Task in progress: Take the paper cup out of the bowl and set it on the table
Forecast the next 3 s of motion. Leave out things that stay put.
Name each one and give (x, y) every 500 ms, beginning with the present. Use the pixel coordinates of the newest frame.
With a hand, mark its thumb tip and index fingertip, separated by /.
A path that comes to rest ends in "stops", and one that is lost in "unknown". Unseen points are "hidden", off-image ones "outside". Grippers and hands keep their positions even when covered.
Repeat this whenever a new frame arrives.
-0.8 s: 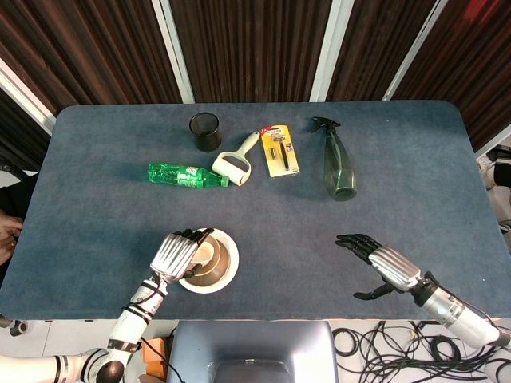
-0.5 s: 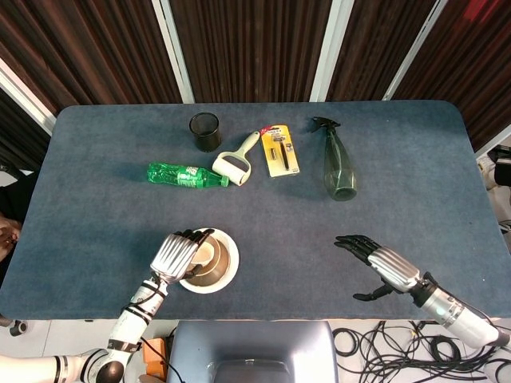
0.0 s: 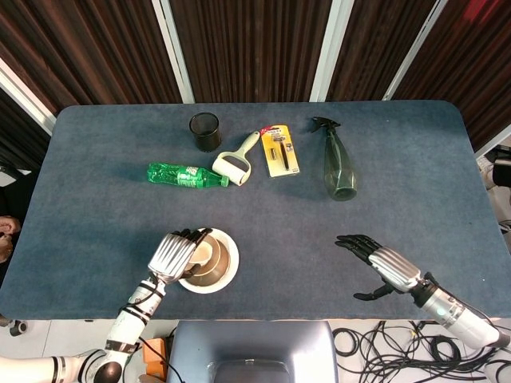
white paper cup: (199, 253) (184, 253) (137, 261) (124, 266) (116, 269) stops
left robot hand: (199, 264)/(212, 230) (184, 264)/(195, 231) (140, 271)/(148, 235) (125, 279)/(132, 242) (115, 286)/(120, 245) (104, 293)/(108, 245) (93, 300)/(95, 251)
right robot hand: (354, 295)/(335, 243) (376, 290)/(363, 235) (403, 287)/(403, 232) (406, 295)/(404, 239) (409, 300)/(405, 244) (411, 300)/(408, 244) (412, 298)/(412, 243)

